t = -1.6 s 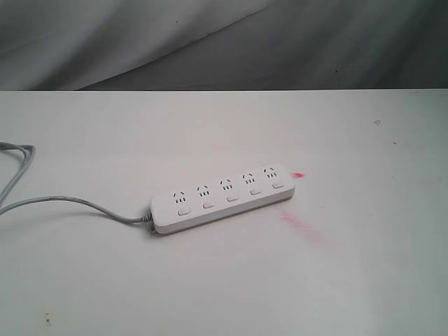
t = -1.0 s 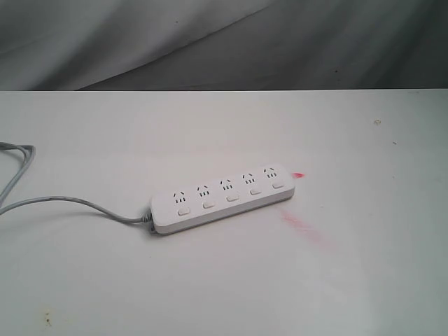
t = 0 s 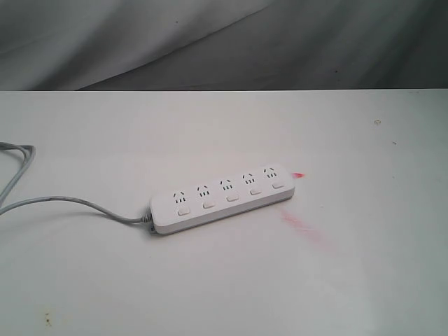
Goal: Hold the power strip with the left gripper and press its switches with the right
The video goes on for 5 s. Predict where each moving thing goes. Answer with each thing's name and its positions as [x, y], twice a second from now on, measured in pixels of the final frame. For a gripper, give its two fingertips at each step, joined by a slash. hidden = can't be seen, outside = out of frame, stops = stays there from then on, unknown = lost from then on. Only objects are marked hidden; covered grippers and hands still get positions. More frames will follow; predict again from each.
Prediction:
robot's left gripper: outside outside outside [88, 144]/[88, 144] [141, 200]/[141, 200] [147, 199]/[150, 206] [140, 178]/[168, 217] [154, 172]/[175, 216] [142, 176]/[163, 216] [147, 184]/[164, 225] [150, 187]/[167, 226]

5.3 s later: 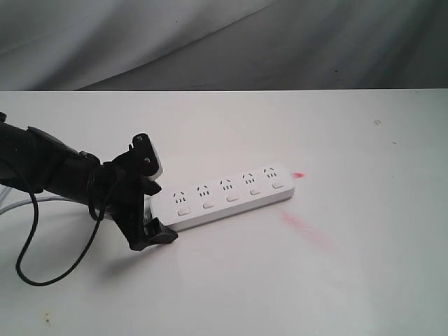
robot's right gripper: outside outside outside outside outside outside outside outside outside outside [307, 174]/[307, 174]

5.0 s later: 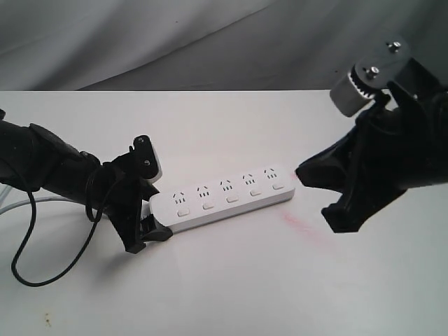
robot's right gripper: [307, 174]/[307, 174] [256, 133]/[256, 133] [210, 163]/[210, 163] [195, 190]/[197, 168] [196, 203]/[198, 169] [201, 207]/[196, 173] [181, 204]/[177, 172] [177, 209]/[173, 177] [178, 210]/[175, 179] stops

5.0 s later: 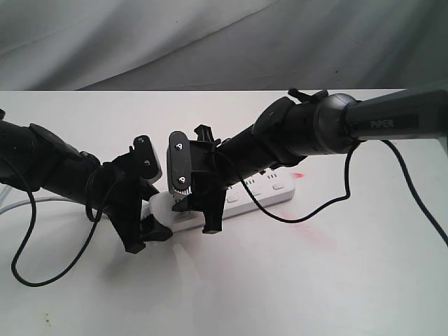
robot's right gripper: [180, 210]/[177, 179] [181, 212]/[178, 181] [181, 215]/[178, 184] [179, 199]/[175, 167] [197, 191]/[193, 160] [204, 198]/[199, 168] [206, 201]/[201, 171] [210, 207]/[205, 177] [212, 205]/[208, 175] [211, 207]/[207, 177] [206, 188]/[203, 157]

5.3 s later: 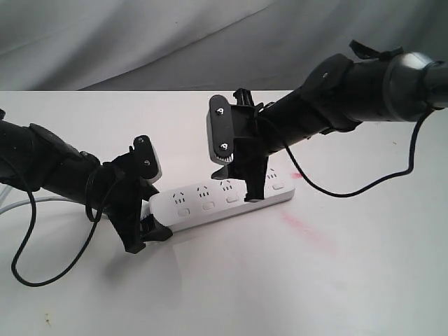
robot's right gripper: [216, 176]/[213, 144] [227, 185]/[224, 154] [229, 194]/[226, 164] [230, 196]/[227, 166] [230, 196]/[227, 167] [230, 202]/[227, 173] [232, 202]/[231, 173] [240, 171]/[239, 141] [253, 174]/[252, 145] [254, 184]/[253, 155] [254, 192]/[252, 163]

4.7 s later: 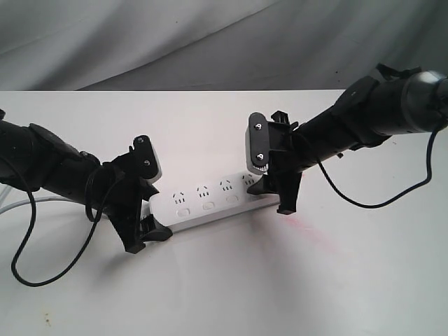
robot's right gripper: [255, 191]/[253, 162] [253, 193]/[252, 164] [251, 194]/[251, 166] [254, 193]/[253, 165] [262, 193]/[260, 165] [260, 188]/[258, 160] [272, 163]/[272, 133] [279, 180]/[279, 153] [279, 181]/[279, 153] [278, 181]/[279, 154] [276, 185]/[278, 158]

